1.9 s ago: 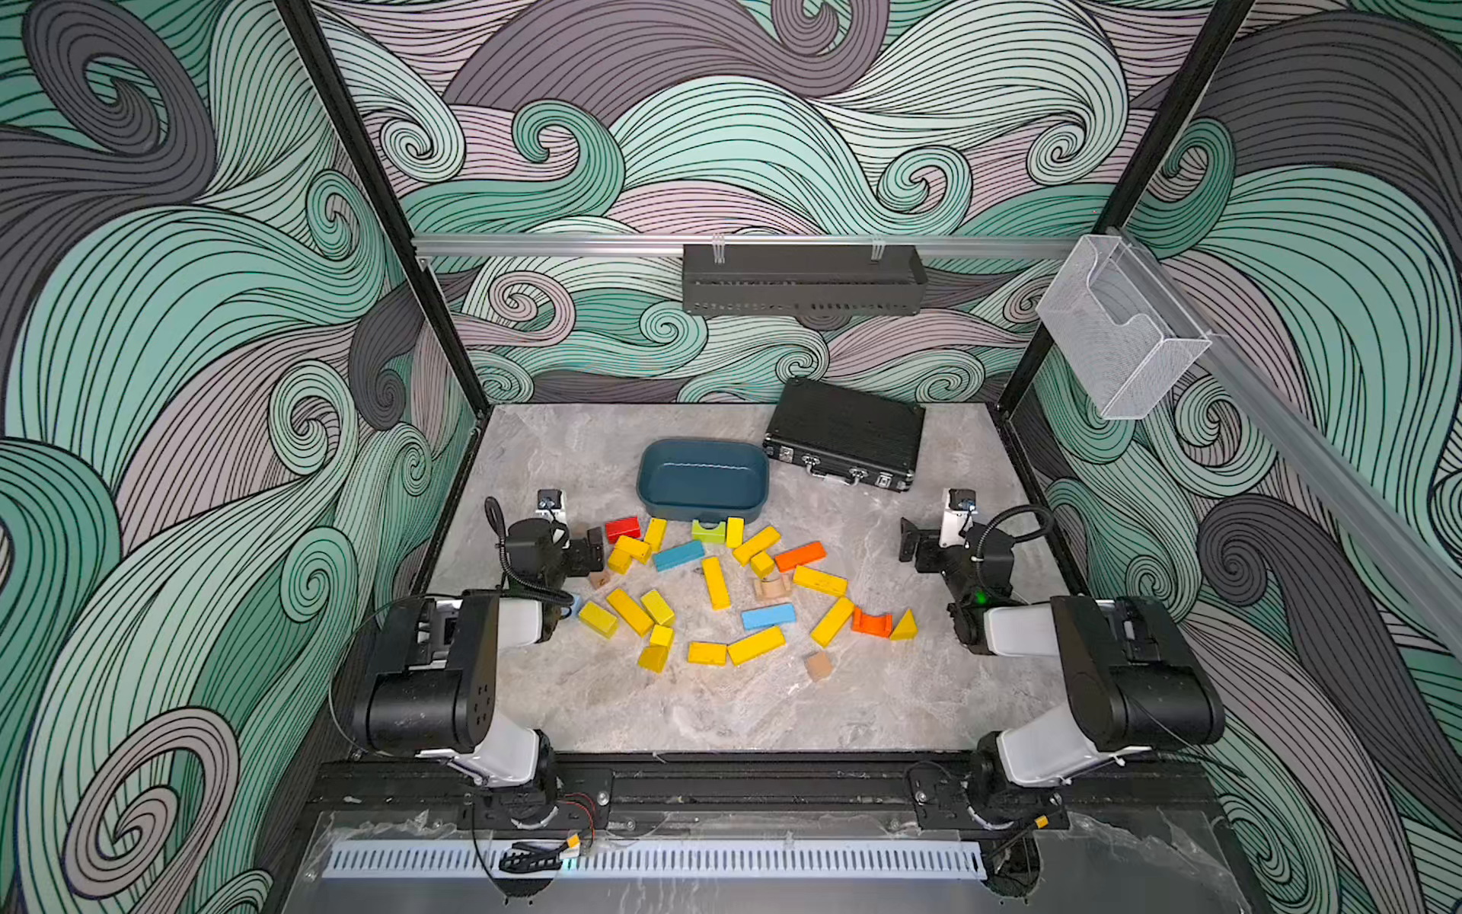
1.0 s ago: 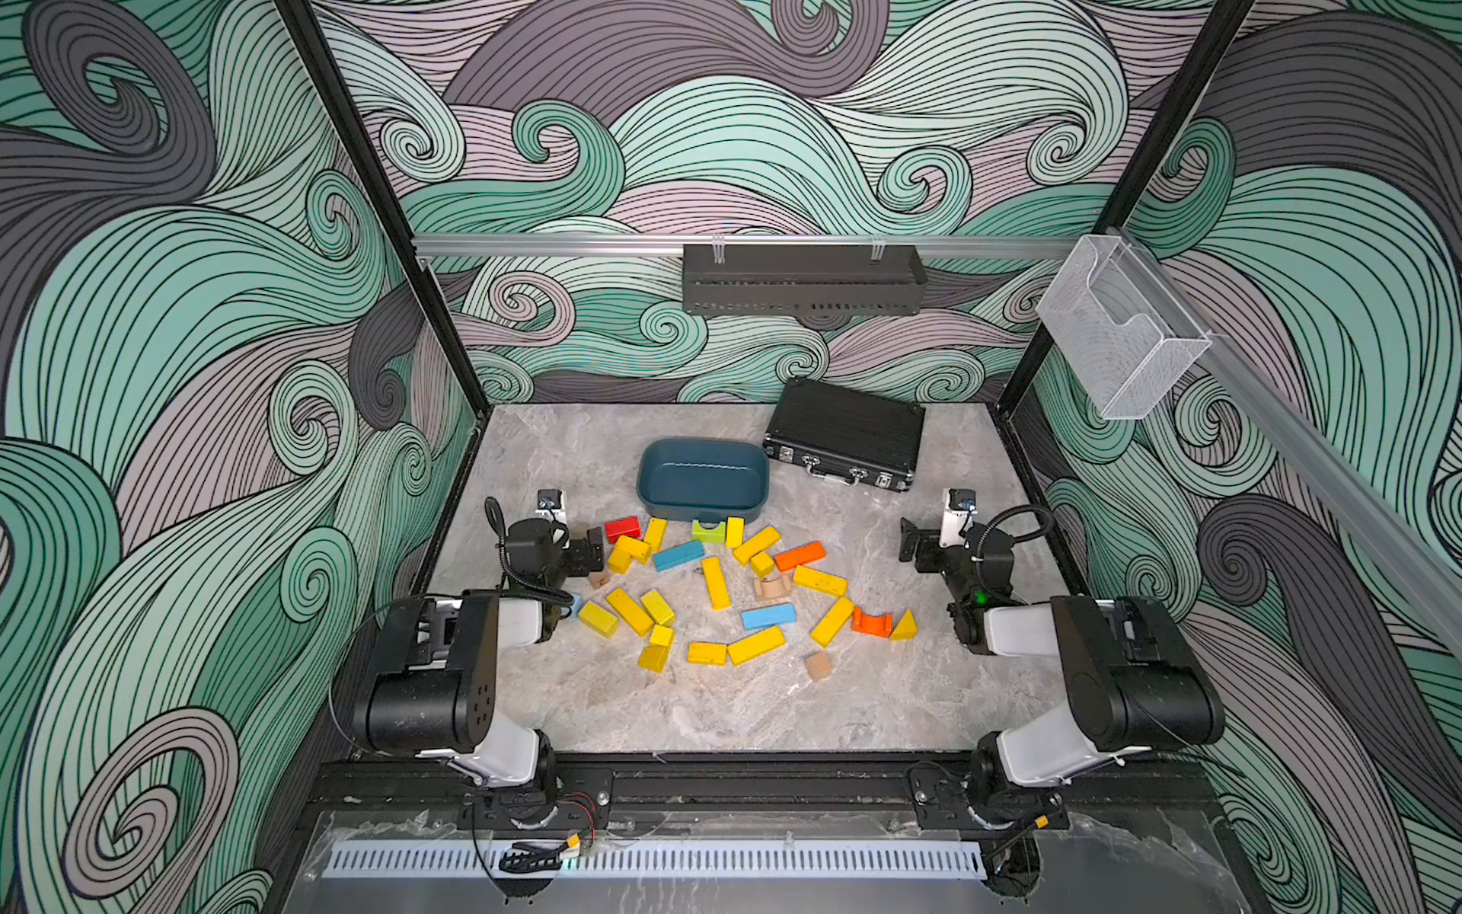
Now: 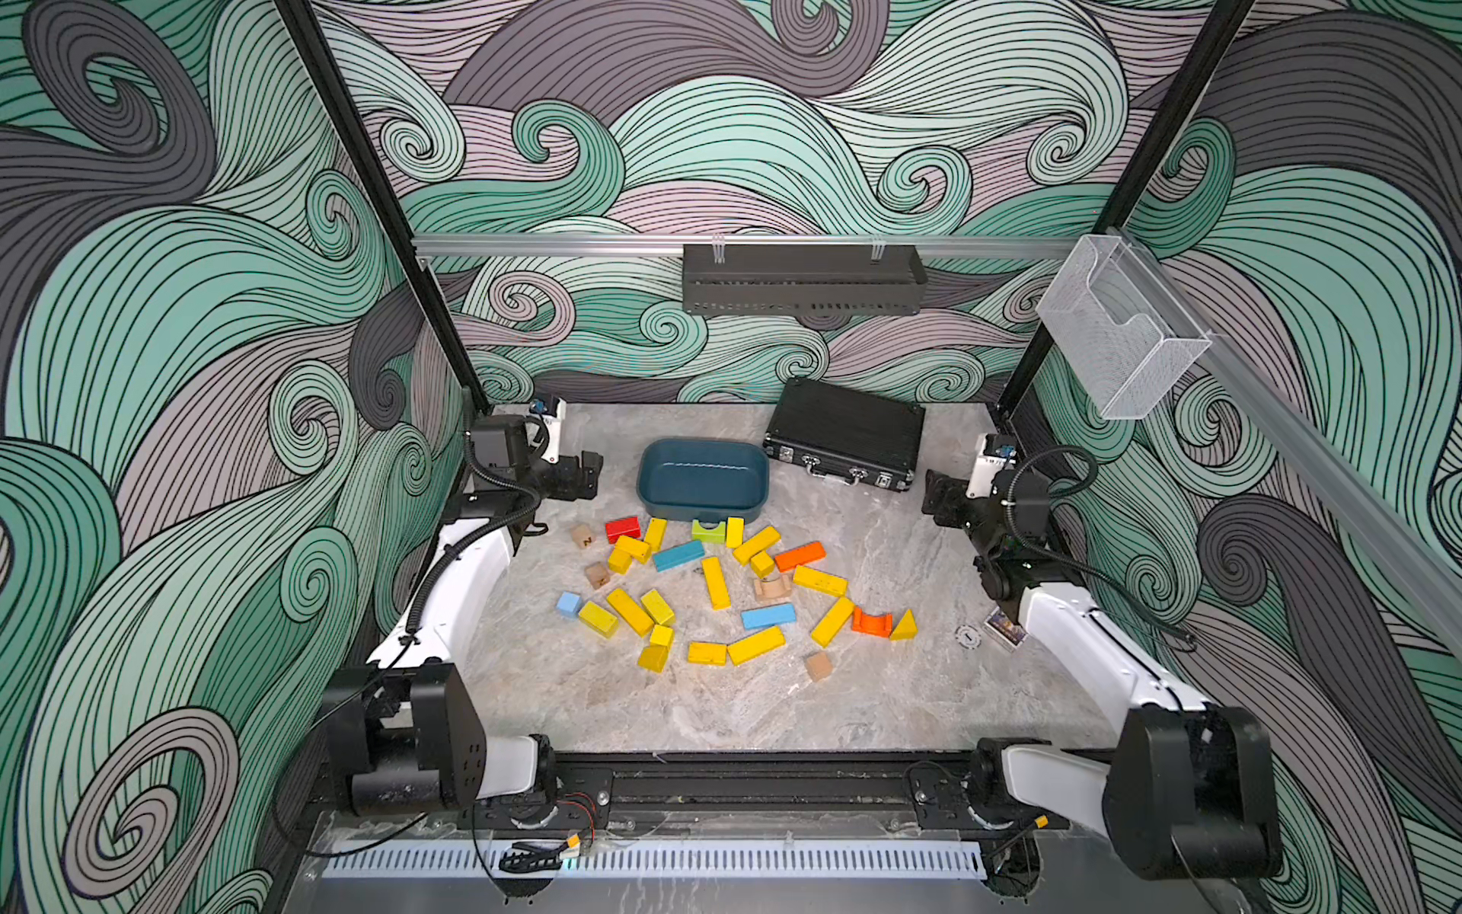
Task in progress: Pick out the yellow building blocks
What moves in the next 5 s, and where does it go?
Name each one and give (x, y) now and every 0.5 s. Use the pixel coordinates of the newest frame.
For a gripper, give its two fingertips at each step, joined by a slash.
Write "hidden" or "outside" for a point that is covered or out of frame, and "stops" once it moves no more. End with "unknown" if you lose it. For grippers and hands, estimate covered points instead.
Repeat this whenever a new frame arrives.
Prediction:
long yellow block: (820, 580) (820, 580) (820, 580) (820, 580) (820, 580) (822, 583) (822, 574) (805, 531) (738, 456) (725, 465) (728, 484)
robot's left gripper: (543, 454)/(598, 461) (541, 492)/(592, 504) (543, 515)/(594, 530) (538, 544)/(591, 563) (540, 550)/(592, 570) (540, 552)/(592, 573) (536, 545)/(588, 565) (535, 547)/(588, 565) (536, 570)/(587, 590) (546, 571)/(594, 594) (558, 563)/(603, 590)
robot's right gripper: (927, 474)/(972, 481) (874, 570)/(908, 573) (814, 585)/(852, 575) (806, 587)/(840, 570) (810, 591)/(837, 575) (815, 588)/(832, 579) (821, 586)/(834, 579) (807, 542)/(821, 536) (733, 452)/(745, 448) (720, 471)/(732, 467) (722, 482)/(741, 475)

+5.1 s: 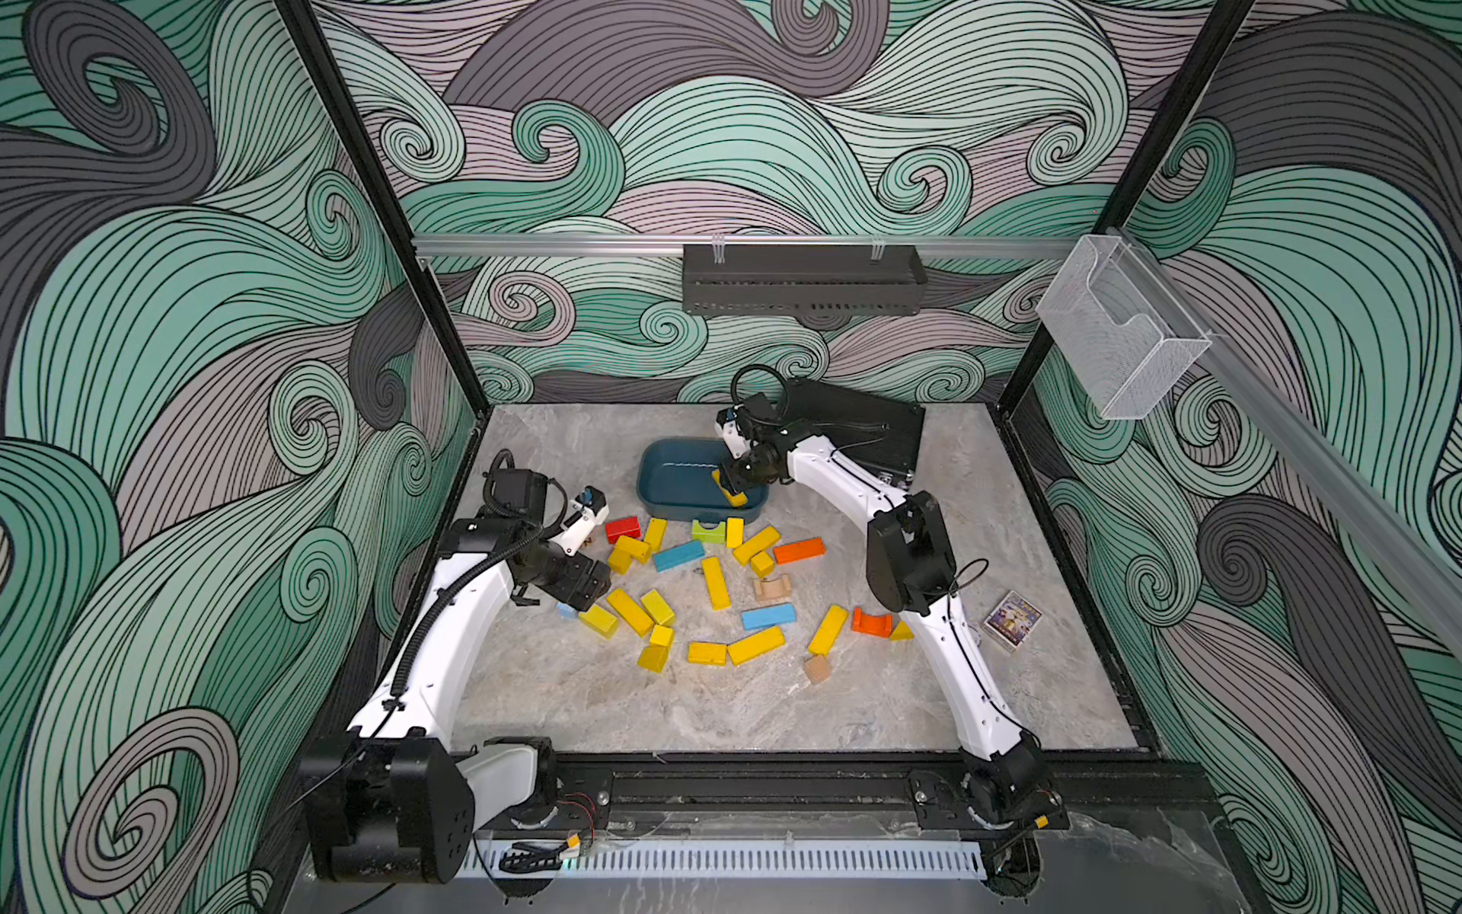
short yellow block: (706, 654) hidden hidden hidden hidden hidden hidden (683, 475) (689, 479) stops
robot's left gripper: (562, 559)/(607, 587) (660, 567)/(684, 618) (702, 616)/(712, 663) (700, 632)/(708, 675) (708, 640)/(713, 664) (706, 641)/(709, 657) (705, 505)/(715, 519) (686, 464)/(697, 472) (690, 471)/(701, 479) (674, 442)/(703, 462) (564, 491)/(624, 521)
robot's right gripper: (722, 482)/(741, 475) (791, 471)/(817, 461) (869, 587)/(896, 584) (871, 596)/(898, 594) (874, 598)/(901, 595) (874, 602)/(902, 600) (872, 606)/(900, 603) (863, 621)/(889, 616) (848, 636)/(875, 629) (791, 611)/(818, 600) (722, 590)/(750, 577)

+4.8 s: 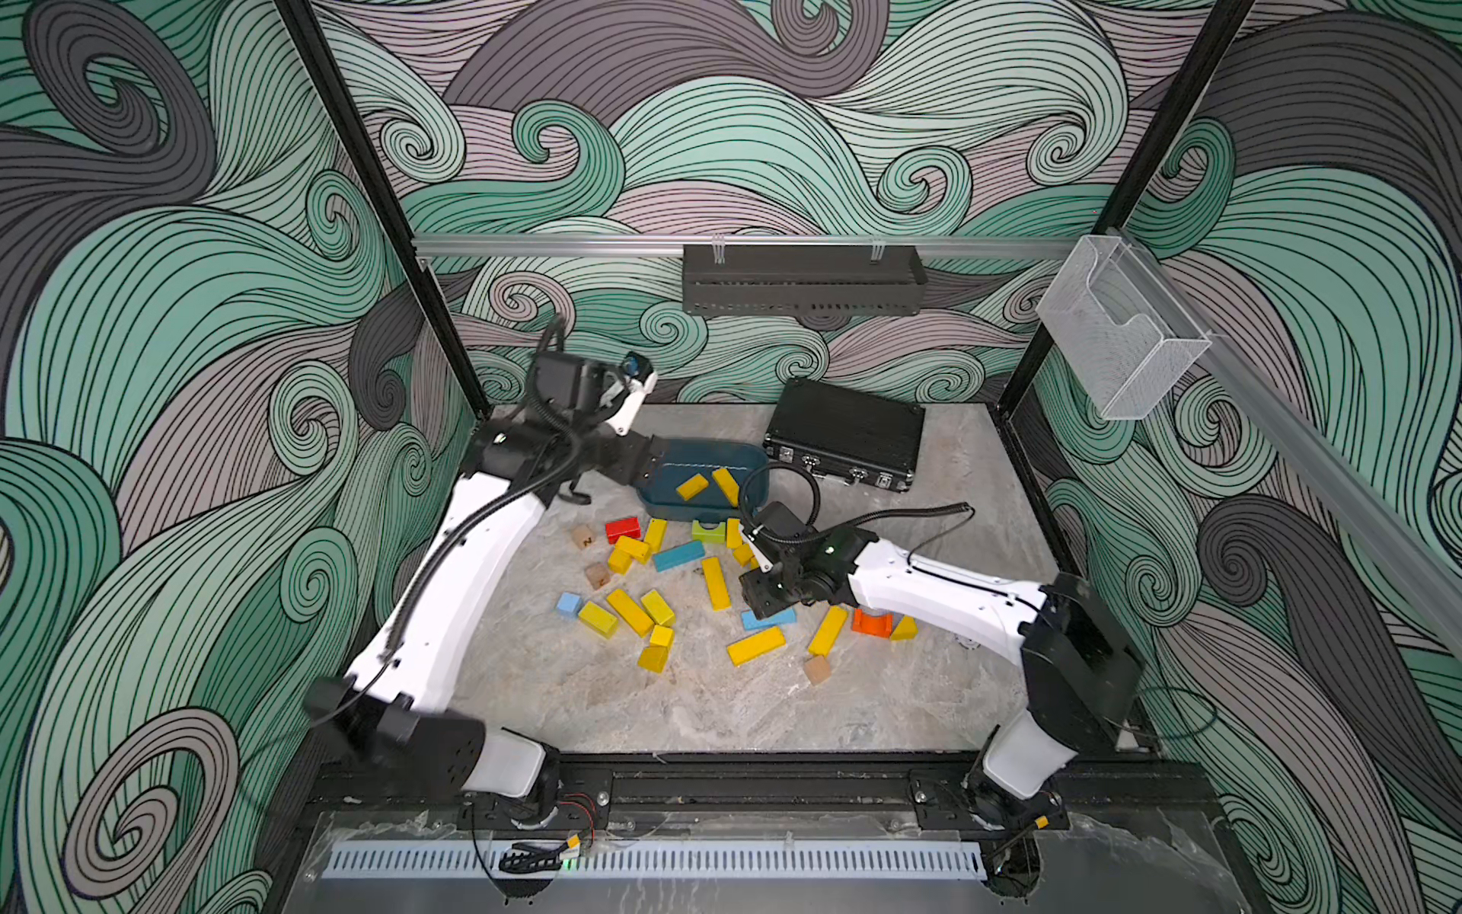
long yellow block: (715, 583) (715, 583) hidden hidden (711, 510) (703, 457) (709, 470) (716, 484) stops
robot's left gripper: (608, 425)/(662, 453) (558, 557)/(616, 587) (555, 561)/(612, 593) (561, 566)/(614, 600) (573, 574)/(618, 615) (571, 588)/(613, 634) (580, 593)/(617, 639) (592, 588)/(619, 638) (614, 593)/(624, 648) (635, 587)/(634, 639) (638, 598)/(633, 640)
robot's right gripper: (746, 598)/(775, 585) (701, 589)/(728, 576) (710, 593)/(733, 581) (721, 591)/(734, 584) (712, 503)/(725, 495) (705, 466)/(716, 461) (709, 480)/(720, 474) (712, 491)/(730, 483) (770, 494)/(788, 483) (819, 563)/(839, 553) (840, 576)/(861, 568)

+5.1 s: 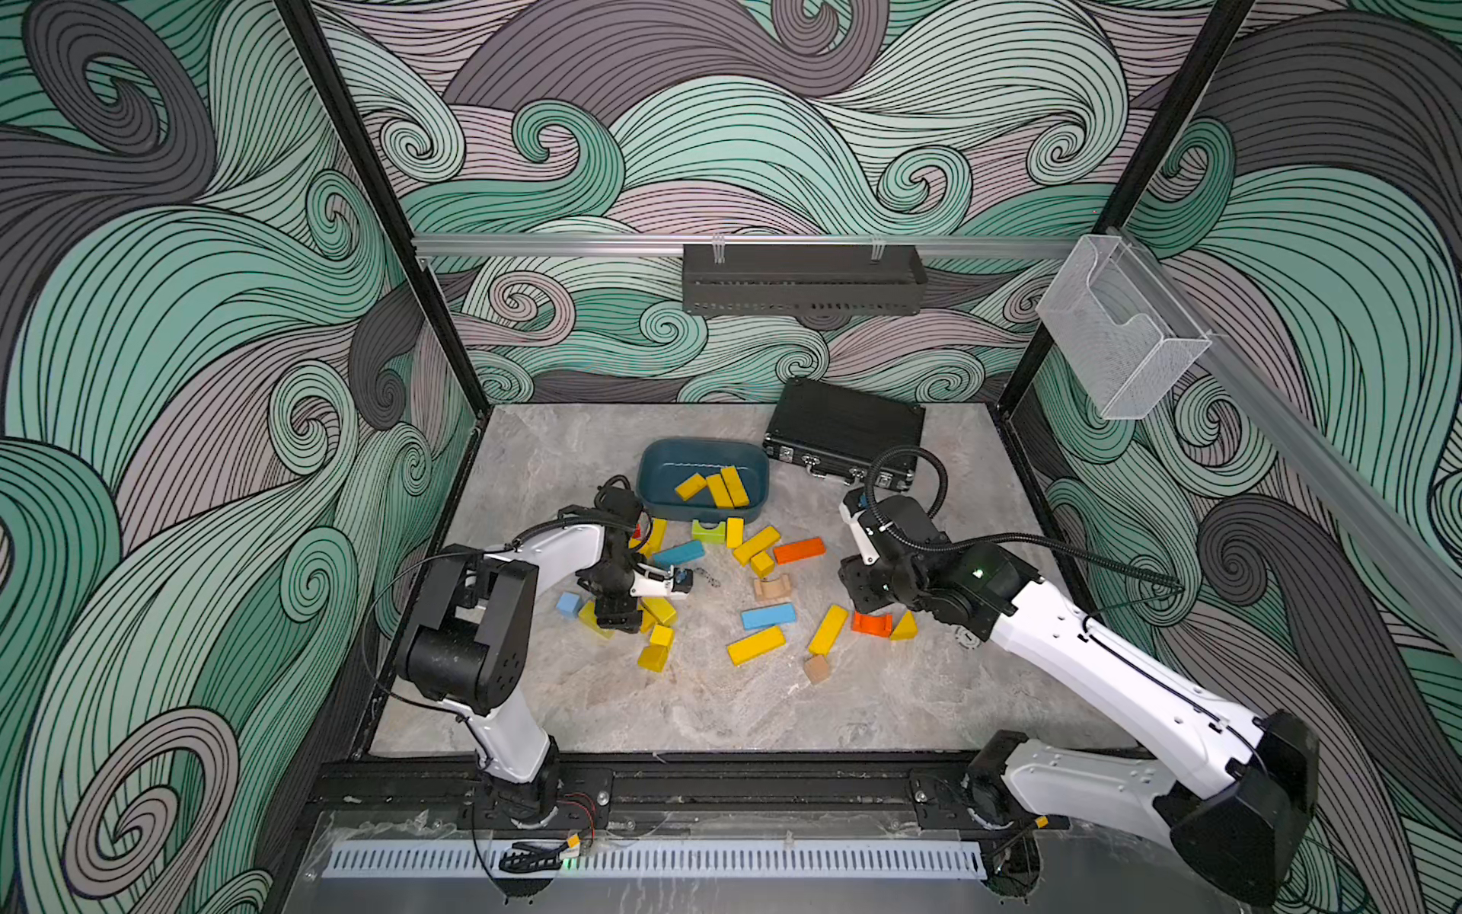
long yellow block: (631, 610) (635, 606) (642, 562) (649, 519) (656, 475) (662, 478) stops
robot's left gripper: (637, 591)/(634, 631) (636, 595)/(635, 621) (640, 597)/(640, 613) (653, 547)/(658, 562) (667, 459)/(677, 472) (680, 454)/(690, 464) (673, 459)/(692, 480) (646, 397)/(682, 424) (602, 446)/(651, 480) (603, 472)/(650, 506) (601, 488)/(647, 523)
robot's right gripper: (841, 576)/(863, 568) (843, 576)/(865, 568) (844, 575)/(867, 567) (846, 591)/(869, 583) (846, 614)/(870, 607) (858, 644)/(886, 640) (838, 639)/(870, 638) (820, 644)/(852, 644) (800, 629)/(832, 629) (801, 620)/(826, 619) (814, 621)/(830, 618)

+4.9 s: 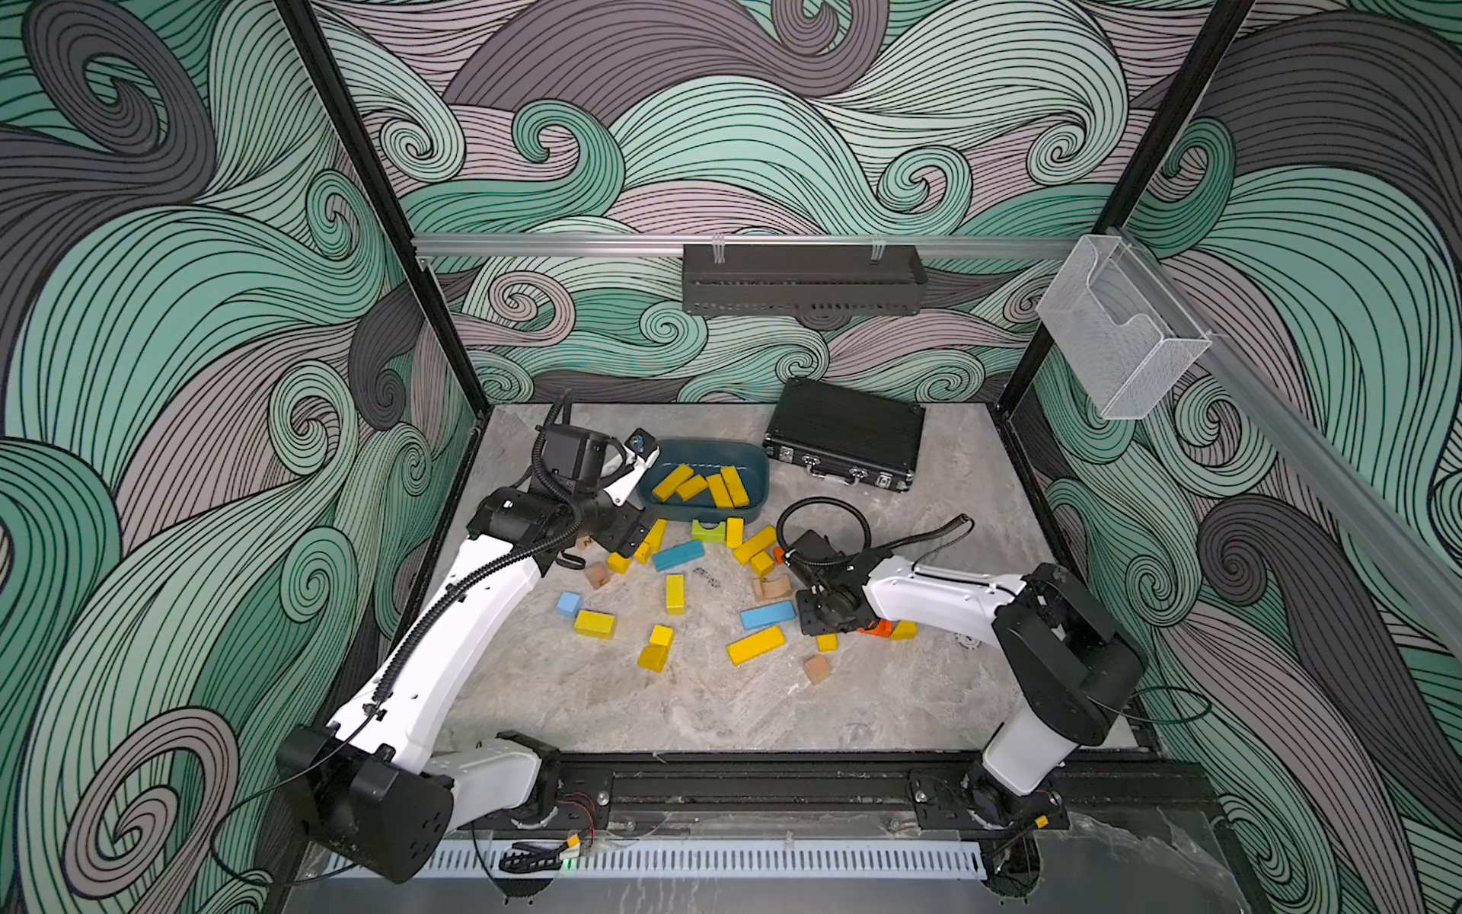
long yellow block: (825, 626) (829, 622) (788, 528) (754, 475) (740, 473) stops
robot's left gripper: (603, 486)/(648, 521) (598, 524)/(639, 563) (600, 568)/(632, 616) (594, 604)/(621, 655) (599, 614)/(623, 667) (618, 624)/(635, 680) (658, 638)/(657, 694) (670, 644)/(664, 694) (664, 643)/(660, 689) (660, 649)/(655, 693) (657, 653)/(652, 697)
robot's right gripper: (814, 621)/(830, 619) (816, 617)/(832, 614) (777, 539)/(792, 535) (730, 466)/(743, 463) (730, 473)/(743, 470) (739, 462)/(757, 457) (797, 549)/(817, 542) (840, 598)/(861, 593) stops

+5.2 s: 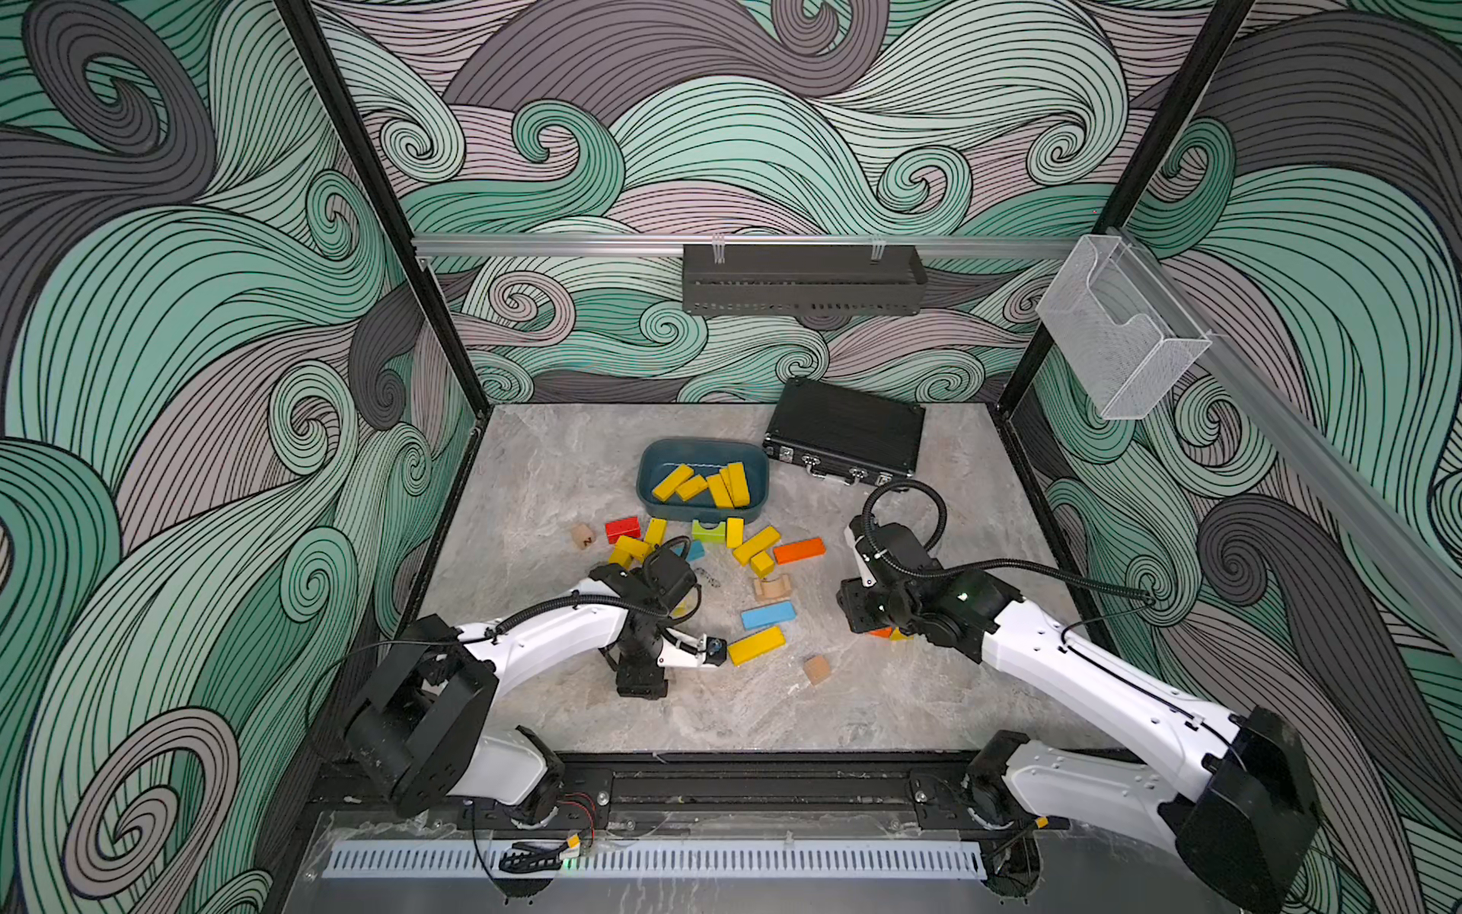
robot's left gripper: (658, 654)/(653, 697) (656, 661)/(650, 697) (652, 667)/(649, 686) (660, 635)/(660, 655) (707, 512)/(714, 528) (700, 459)/(710, 470) (690, 466)/(709, 488) (667, 402)/(705, 436) (618, 453)/(670, 496) (607, 504)/(656, 548) (617, 544)/(658, 593)
robot's right gripper: (838, 599)/(859, 595) (838, 600)/(858, 595) (837, 600)/(858, 596) (838, 600)/(859, 596) (842, 623)/(863, 617) (816, 665)/(838, 653) (790, 664)/(818, 645) (766, 652)/(800, 634) (755, 644)/(787, 631) (745, 647)/(776, 636) (737, 649)/(766, 640)

